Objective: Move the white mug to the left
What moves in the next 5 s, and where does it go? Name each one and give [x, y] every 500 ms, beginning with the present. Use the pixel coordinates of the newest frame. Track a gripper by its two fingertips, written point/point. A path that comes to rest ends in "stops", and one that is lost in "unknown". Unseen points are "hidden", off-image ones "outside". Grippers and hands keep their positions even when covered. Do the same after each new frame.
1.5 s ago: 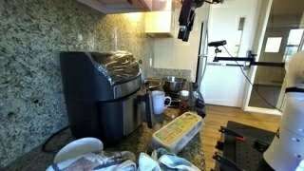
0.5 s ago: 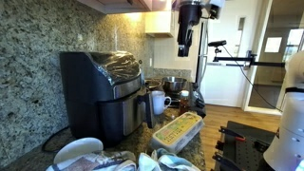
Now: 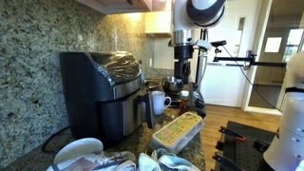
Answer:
gripper: [185, 84]/[180, 88] [184, 92]/[177, 96] [182, 96]/[176, 100] [181, 96]/[175, 100] [176, 97]/[172, 102] [173, 101]/[170, 105] [173, 101]/[170, 105] [169, 101]/[167, 105] [168, 102]/[167, 105] [168, 101]/[166, 104] [168, 103]/[167, 104]

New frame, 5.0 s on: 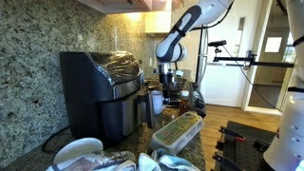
white mug: [157, 102] [157, 101] [157, 101] [158, 97] [159, 92] [164, 90] [169, 95] [176, 101] [184, 104] [179, 110] [159, 118]
gripper: [168, 103]/[167, 104] [167, 104]/[167, 104] [167, 103]/[167, 104] [168, 98]/[168, 99] [171, 92]/[170, 92] [177, 87]/[177, 88] [183, 93]/[184, 94] [193, 99]/[194, 99] [205, 100]/[207, 101] [196, 107]/[199, 108] [170, 120]/[172, 121]

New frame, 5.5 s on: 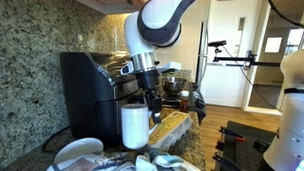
white mug: [137, 126] [136, 128] [135, 132] [134, 137] [134, 143] [135, 146] [137, 144] [139, 142] [140, 139] [142, 138] [143, 138]
egg carton with yellow label: [167, 132] [165, 132] [165, 132] [165, 132] [165, 132] [165, 132] [167, 130] [169, 128] [171, 127] stops
gripper: [156, 121]/[157, 122] [156, 122]/[158, 123] [155, 124]/[157, 125] [154, 129]/[157, 130] [155, 134]/[158, 136] [155, 138]/[157, 140] [156, 135]/[158, 137] [156, 135]/[158, 137] [158, 135]/[160, 138] [158, 133]/[161, 137] [158, 129]/[166, 140]

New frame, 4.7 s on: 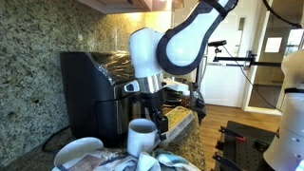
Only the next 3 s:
gripper: [158, 132]/[163, 139] [158, 128]/[167, 140] [160, 125]/[167, 134] [164, 120]/[172, 127] [172, 107]/[174, 112] [175, 96]/[174, 99] [178, 90]/[176, 93]

